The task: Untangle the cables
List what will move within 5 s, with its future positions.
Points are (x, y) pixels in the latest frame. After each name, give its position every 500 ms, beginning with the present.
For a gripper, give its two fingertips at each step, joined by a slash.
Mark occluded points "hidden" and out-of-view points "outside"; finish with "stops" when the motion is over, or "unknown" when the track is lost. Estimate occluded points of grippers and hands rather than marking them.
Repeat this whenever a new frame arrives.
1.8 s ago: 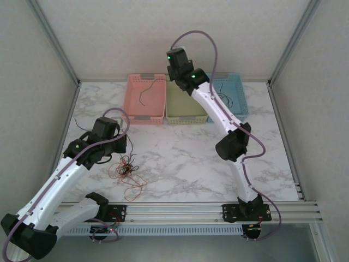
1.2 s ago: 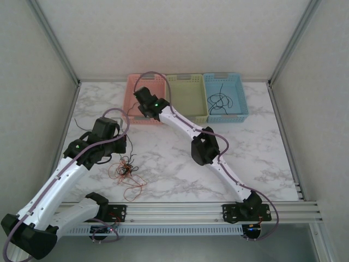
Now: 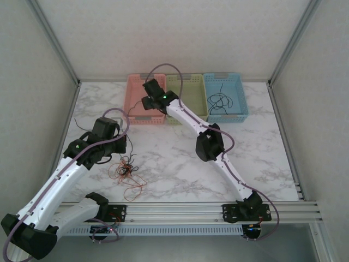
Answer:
robot's right gripper: (145, 102)/(155, 98) (142, 84)/(154, 81) (155, 98)/(166, 96) (168, 108)/(176, 108) (170, 107)/(170, 107) (158, 90)/(158, 90) (153, 108)/(153, 108) (149, 111)/(149, 111) (146, 107)/(153, 104) (144, 99)/(153, 97) (148, 102)/(148, 102)

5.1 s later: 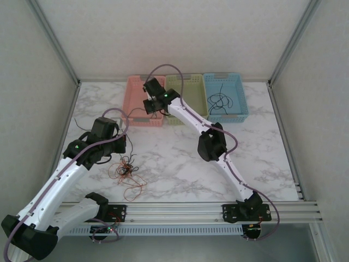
short black cable: (129, 165) (129, 165) (129, 165) (129, 165) (129, 165) (132, 164) (138, 162) (140, 163) (143, 164) (145, 163) (173, 149)
orange cable: (121, 170) (121, 170) (121, 170) (121, 170) (121, 170) (124, 169) (129, 168) (131, 169) (134, 169) (136, 169) (133, 152)
orange cable: (132, 184) (132, 184) (132, 184) (132, 184) (132, 184) (133, 184) (134, 183) (135, 182) (136, 181) (136, 181) (138, 172)
long black cable: (117, 147) (117, 147) (117, 147) (117, 147) (117, 147) (119, 147) (123, 147) (126, 148) (129, 149) (130, 149) (121, 142)
long teal green cable: (124, 165) (124, 165) (124, 165) (124, 165) (124, 165) (127, 164) (132, 162) (134, 162) (137, 162) (138, 162) (130, 148)
robot's left gripper: (119, 139)/(119, 139) (119, 139)/(119, 139) (119, 139)/(119, 139) (119, 139)/(119, 139) (119, 139)/(119, 139) (119, 139)/(119, 139) (127, 134)/(127, 134) (129, 135)/(129, 135) (129, 136)/(129, 136) (128, 136)/(128, 136) (106, 133)/(106, 133)
robot's right gripper: (148, 105)/(148, 105) (144, 115)/(144, 115) (145, 113)/(145, 113) (147, 115)/(153, 112) (145, 107)/(153, 102) (149, 107)/(158, 103) (165, 144)/(173, 141) (154, 166)/(161, 161) (146, 166)/(152, 162) (148, 166)/(148, 166) (175, 144)/(175, 144)

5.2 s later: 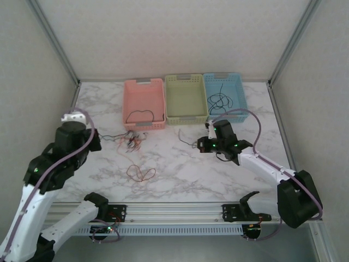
short black cable: (189, 142) (199, 130) (211, 111) (218, 100) stops
orange cable: (130, 144) (119, 158) (117, 167) (122, 169) (122, 169) (124, 169) (154, 144) (152, 170) (150, 171) stops
orange cable: (138, 168) (125, 175) (116, 181) (116, 183) (116, 183) (116, 183) (135, 168) (153, 180) stops
long black cable: (116, 139) (113, 145) (112, 150) (114, 151) (115, 152) (116, 152) (139, 146) (146, 153) stops
long teal green cable: (124, 141) (118, 154) (118, 164) (122, 167) (122, 167) (124, 168) (155, 137) (149, 171) stops
robot's left gripper: (87, 130)/(87, 130) (86, 134)/(86, 134) (103, 140)/(103, 140) (108, 142)/(108, 142) (109, 142)/(110, 142) (114, 142)/(114, 142) (139, 109)/(139, 109) (133, 145)/(133, 145) (132, 148)/(132, 148) stops
robot's right gripper: (196, 143)/(196, 143) (209, 143)/(209, 143) (216, 111)/(216, 112) (223, 95)/(223, 95) (216, 92)/(225, 95) (192, 117)/(200, 118) (195, 136)/(201, 135) (189, 142)/(195, 142) (164, 166)/(169, 164) (150, 170)/(155, 167) (147, 174)/(152, 172)

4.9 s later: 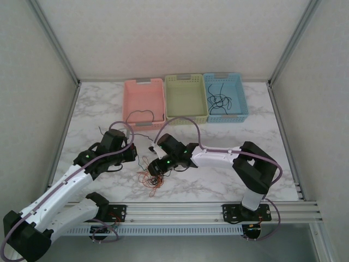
orange cable: (149, 172) (149, 172) (158, 162) (178, 145) (191, 146) (213, 152) (235, 157) (221, 135) (211, 75) (205, 40) (198, 50)
orange cable: (152, 182) (152, 182) (152, 173) (157, 159) (160, 159) (149, 160) (138, 170) (131, 178) stops
long black cable: (146, 154) (146, 154) (146, 147) (148, 137) (140, 138) (125, 143) (120, 149) (119, 154) stops
long teal green cable: (149, 174) (149, 174) (150, 161) (152, 143) (141, 146) (118, 158) (109, 172) (114, 177) stops
robot's left gripper: (132, 148)/(132, 148) (132, 148)/(132, 148) (128, 147)/(128, 147) (105, 140)/(106, 140) (86, 138)/(87, 138) (74, 141)/(75, 141) (76, 143)/(76, 143) (100, 142)/(100, 142) (108, 143)/(108, 143) stops
robot's right gripper: (148, 172)/(152, 170) (149, 174)/(150, 173) (153, 169)/(153, 169) (205, 135)/(205, 135) (242, 143)/(242, 143) (258, 147)/(258, 147) (258, 148)/(258, 148) (236, 105)/(236, 105) (230, 47)/(230, 47) (220, 14)/(220, 14) (219, 12)/(219, 12)

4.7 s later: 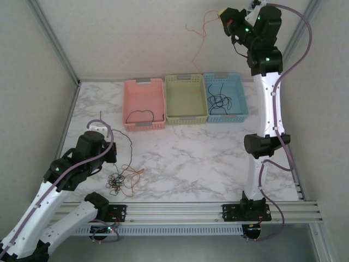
orange cable: (202, 34) (195, 60) (191, 97) (190, 105) (189, 109) stops
orange cable: (130, 179) (130, 179) (130, 179) (130, 179) (130, 179) (130, 179) (130, 179) (130, 179) (130, 179) (130, 179) (143, 176)
long teal green cable: (115, 179) (115, 179) (115, 179) (115, 179) (115, 179) (115, 179) (115, 179) (115, 179) (115, 179) (115, 179) (133, 170)
robot's left gripper: (109, 143)/(109, 143) (109, 143)/(110, 143) (109, 143)/(109, 143) (110, 143)/(110, 143) (110, 143)/(110, 143) (111, 143)/(111, 143) (111, 143)/(111, 143) (111, 143)/(111, 143) (111, 143)/(111, 143) (112, 144)/(112, 144) (132, 139)/(133, 139)
robot's right gripper: (219, 12)/(219, 12) (213, 20)/(213, 20) (193, 82)/(193, 82) (187, 95)/(194, 98) (190, 91)/(198, 93) (190, 120)/(197, 122) (186, 121)/(192, 123) (188, 118)/(188, 118) (185, 98)/(185, 98) (187, 100)/(191, 102) (182, 126)/(189, 126)

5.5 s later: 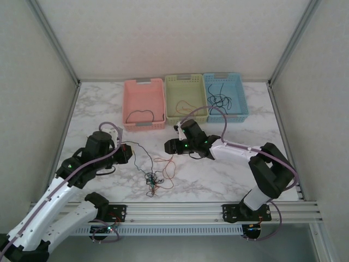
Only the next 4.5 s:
orange cable: (165, 172) (166, 173) (170, 163) (175, 152) (195, 142) (220, 153) (220, 148) (219, 146) stops
long black cable: (138, 160) (138, 160) (136, 154) (135, 148) (145, 150) (173, 154) (179, 154) stops
long teal green cable: (147, 175) (147, 177) (144, 169) (141, 161) (132, 145) (118, 161) (137, 165) (149, 159) (154, 155) (154, 154)
robot's left gripper: (128, 147)/(128, 147) (125, 152)/(125, 152) (125, 151)/(125, 151) (125, 150)/(125, 150) (84, 131)/(84, 131) (70, 137)/(70, 137) (107, 134)/(108, 134) (119, 124)/(119, 124) (120, 119)/(120, 119) (121, 118)/(121, 118)
robot's right gripper: (164, 148)/(171, 148) (165, 158)/(173, 157) (167, 161)/(177, 161) (172, 158)/(172, 158) (233, 128)/(233, 128) (247, 136)/(247, 136) (230, 123)/(230, 123) (206, 132)/(217, 133) (173, 164)/(179, 156) (164, 168)/(169, 158)

